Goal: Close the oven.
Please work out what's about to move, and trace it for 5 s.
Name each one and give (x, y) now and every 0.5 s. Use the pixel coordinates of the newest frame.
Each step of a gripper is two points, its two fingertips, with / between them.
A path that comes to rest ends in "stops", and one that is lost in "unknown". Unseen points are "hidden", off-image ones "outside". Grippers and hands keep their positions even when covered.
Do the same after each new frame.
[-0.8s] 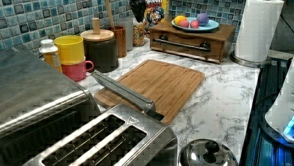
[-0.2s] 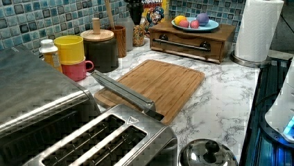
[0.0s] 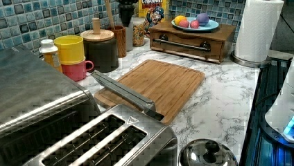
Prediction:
glass oven door with metal handle: (113, 97) (113, 97) (113, 97) (113, 97) (113, 97) (113, 97) (113, 97) (113, 97) (113, 96) (111, 93) (110, 91)
black robot gripper: (124, 27)/(127, 27) (123, 38)/(125, 39) (124, 53)/(126, 54) (125, 74)/(128, 75) (125, 87)/(128, 88) (123, 88)/(127, 90) (122, 90)/(125, 92) (121, 94)/(124, 96) (119, 96)/(122, 97) (116, 90)/(120, 92) (115, 86)/(119, 88)

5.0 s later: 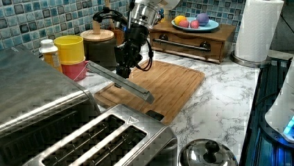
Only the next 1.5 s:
glass oven door with metal handle: (110, 91) (106, 88) (98, 84) (78, 83)
black robot gripper: (115, 86)/(119, 88) (109, 82)/(113, 84) (96, 74)/(99, 76) (69, 65)/(73, 66)

